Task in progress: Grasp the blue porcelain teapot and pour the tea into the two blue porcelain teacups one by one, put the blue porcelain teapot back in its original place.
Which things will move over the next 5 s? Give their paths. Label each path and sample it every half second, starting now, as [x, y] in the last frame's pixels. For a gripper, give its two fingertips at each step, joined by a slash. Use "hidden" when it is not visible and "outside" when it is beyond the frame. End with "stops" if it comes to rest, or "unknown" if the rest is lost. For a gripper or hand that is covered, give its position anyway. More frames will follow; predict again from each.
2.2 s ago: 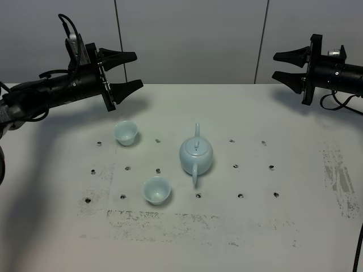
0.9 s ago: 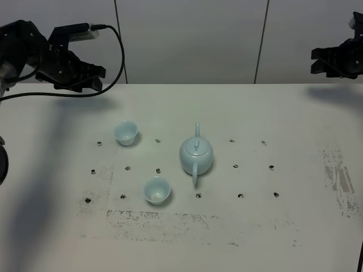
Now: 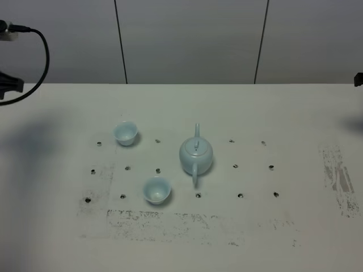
right gripper: outside outside [348, 97]/[348, 75] [349, 98]/[347, 76] [349, 100]/[347, 77] [349, 101]/[347, 78] [349, 101]/[346, 79] [338, 102]/[338, 80] [306, 110]/[312, 90] [229, 146]/[239, 130] [197, 155]/[211, 144]

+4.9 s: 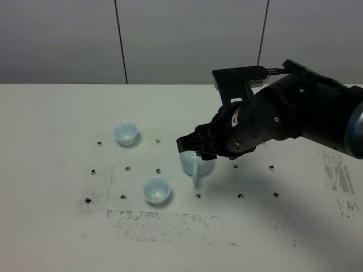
blue porcelain teapot: [196, 155] [196, 155] [196, 155] [197, 155] [198, 155] [198, 155] [198, 155] [198, 154] [197, 153] [194, 147] [182, 129]
right gripper: [198, 153]/[211, 142] [195, 163]/[209, 154] [192, 172]/[208, 166] [199, 175]/[212, 167] [201, 175]/[214, 168] [201, 175]/[214, 168] [200, 175]/[213, 169] [203, 173]/[211, 169] [204, 171]/[208, 168] [203, 166]/[207, 164] [193, 145]/[196, 142]

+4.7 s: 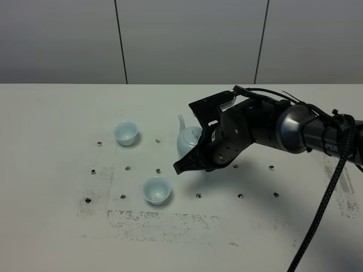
blue porcelain teapot: [193, 144] [175, 120] [157, 95] [156, 101] [155, 100] [153, 102] [152, 104] [151, 104] [152, 103] stops
right gripper: [202, 164]/[206, 162] [188, 134]/[191, 131] [175, 105]/[176, 101] [176, 103]/[176, 99] [174, 100]/[174, 96] [172, 100]/[170, 97] [170, 101]/[168, 97] [168, 100]/[166, 97] [168, 99]/[166, 95] [168, 98]/[166, 94] [166, 96]/[163, 93]

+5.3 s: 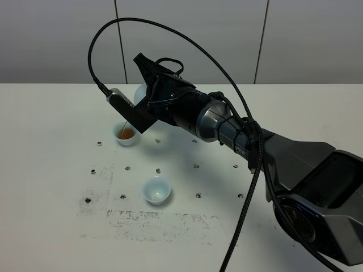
blue porcelain teapot: [149, 100] [150, 100] [148, 102] [150, 105] [153, 105] [158, 110] [159, 119] [154, 127] [164, 130] [184, 153] [195, 164]
right gripper: [164, 95]/[162, 92] [164, 95]/[162, 93] [165, 97]/[163, 94] [169, 102]/[167, 98] [172, 108]/[172, 104] [174, 121]/[176, 118] [171, 134]/[174, 131] [167, 141]/[170, 138] [180, 142]/[183, 139] [205, 157]/[206, 153] [217, 160]/[216, 156]

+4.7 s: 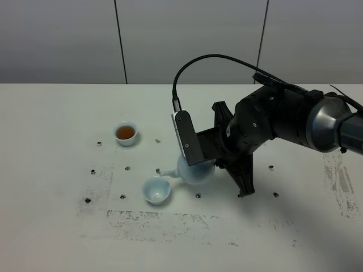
blue porcelain teapot: [196, 165] [194, 163] [192, 160] [190, 159] [188, 158] [186, 157] [183, 156] [182, 154] stops
right gripper: [219, 163]/[218, 159] [215, 158]/[214, 154] [212, 153]/[209, 149] [208, 151]/[206, 147] [206, 149]/[203, 145] [203, 147]/[201, 144] [201, 146]/[198, 143] [199, 145]/[197, 142] [198, 144]/[195, 141] stops

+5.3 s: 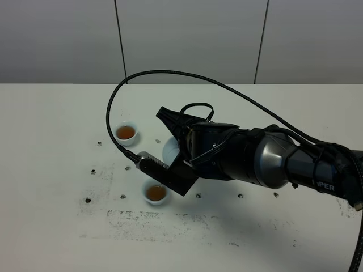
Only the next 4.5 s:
blue porcelain teapot: [181, 153] [181, 152] [181, 151] [180, 151] [182, 153] [187, 148] [190, 161] [193, 174] [202, 173] [213, 164]
right gripper: [195, 143]/[192, 141] [195, 142]/[191, 140] [194, 141]/[190, 139] [194, 142]/[191, 139] [200, 145]/[197, 141] [208, 146]/[207, 142] [208, 168]/[209, 165] [207, 191]/[210, 188] [214, 193]/[218, 190] [224, 183]/[228, 181]

